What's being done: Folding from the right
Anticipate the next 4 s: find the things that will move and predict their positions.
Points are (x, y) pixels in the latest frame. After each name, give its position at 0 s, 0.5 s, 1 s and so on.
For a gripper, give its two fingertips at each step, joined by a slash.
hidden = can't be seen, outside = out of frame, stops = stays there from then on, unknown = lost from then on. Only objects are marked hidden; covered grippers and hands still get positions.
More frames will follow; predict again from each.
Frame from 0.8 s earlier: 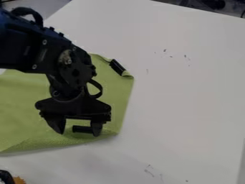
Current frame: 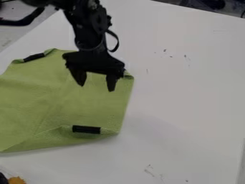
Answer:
green cloth: (57, 99) (58, 99) (58, 98) (58, 98) (59, 98) (53, 102) (47, 106) (46, 103) (44, 103)
black robot gripper: (82, 86)/(111, 91) (90, 79)/(116, 84) (99, 73)/(120, 77) (107, 66)/(125, 69) (115, 67)/(121, 68) (83, 70)/(89, 70) (51, 73)/(56, 73) (37, 90)/(43, 89) (5, 87)/(27, 87)

